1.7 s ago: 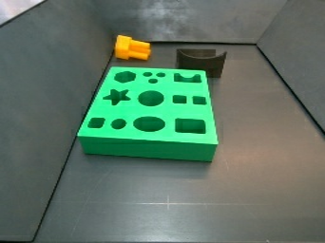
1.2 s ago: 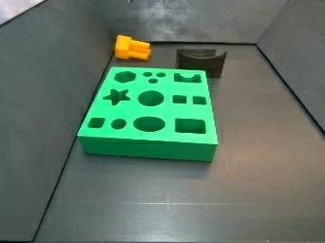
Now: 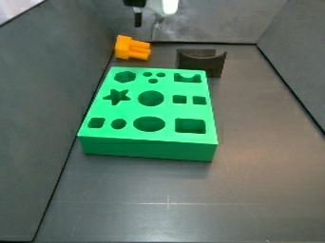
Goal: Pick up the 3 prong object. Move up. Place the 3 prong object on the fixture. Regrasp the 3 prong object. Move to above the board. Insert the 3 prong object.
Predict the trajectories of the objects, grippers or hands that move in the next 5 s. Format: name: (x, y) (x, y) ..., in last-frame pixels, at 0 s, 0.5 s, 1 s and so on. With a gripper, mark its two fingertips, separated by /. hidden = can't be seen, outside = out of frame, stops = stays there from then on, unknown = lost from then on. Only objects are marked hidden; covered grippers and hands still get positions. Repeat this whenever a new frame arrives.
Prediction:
orange three-prong object: (132, 48) (132, 48) (132, 48) (131, 48) (131, 48) (131, 48) (129, 47) (127, 46) (126, 32) (125, 17) (126, 9)
gripper: (155, 40)/(140, 30) (152, 46)/(142, 35) (148, 57)/(147, 46) (144, 64)/(150, 53) (144, 64)/(150, 53) (145, 60)/(148, 55) (141, 59)/(144, 54) (141, 56)/(144, 51) (140, 42)/(143, 37) (140, 28)/(143, 24) (139, 12)/(142, 7)

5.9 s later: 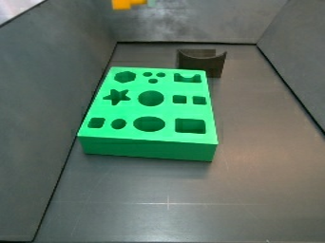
orange three-prong object: (129, 0) (145, 5) (162, 7) (187, 1) (204, 0) (206, 2) (207, 7) (204, 35) (204, 42) (203, 47) (203, 46)
gripper: (153, 5)/(151, 1) (170, 10)/(163, 6) (187, 13)/(174, 10) (203, 3)/(188, 4) (213, 3)/(198, 4) (211, 3)/(196, 3) (208, 27)/(194, 26) (205, 53)/(193, 53) (206, 65)/(193, 65) (216, 59)/(187, 58) (221, 37)/(190, 36)

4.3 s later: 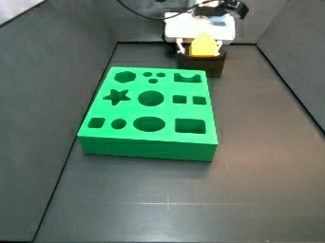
gripper: (213, 65)/(186, 64) (219, 46)/(189, 45) (223, 27)/(191, 26) (232, 3)/outside (232, 3)/outside (231, 2)/outside outside outside outside (221, 7)/(187, 5) (215, 32)/(184, 31)

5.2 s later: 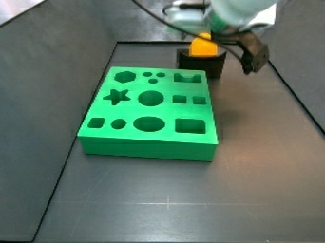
orange three-prong object: (203, 46) (202, 46) (201, 44) (201, 34) (204, 14) (206, 0) hidden hidden hidden (155, 0) (153, 1)
gripper: (215, 40)/(184, 40) (214, 54)/(185, 54) (208, 54)/(191, 55) (208, 41)/(194, 42) (210, 17)/(195, 18) outside outside outside outside outside outside

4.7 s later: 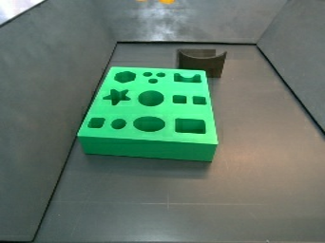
orange three-prong object: (155, 0) (152, 1) (147, 9) (142, 23) (146, 34) (159, 45) (160, 47) (156, 51) (156, 58) (156, 65) (156, 72)
gripper: outside outside outside (151, 24)/(136, 16) (149, 39)/(139, 32) (162, 48)/(155, 41) (162, 51)/(154, 44) (160, 55)/(151, 48) (154, 63)/(148, 55) (156, 73)/(150, 65) (158, 78)/(152, 70)

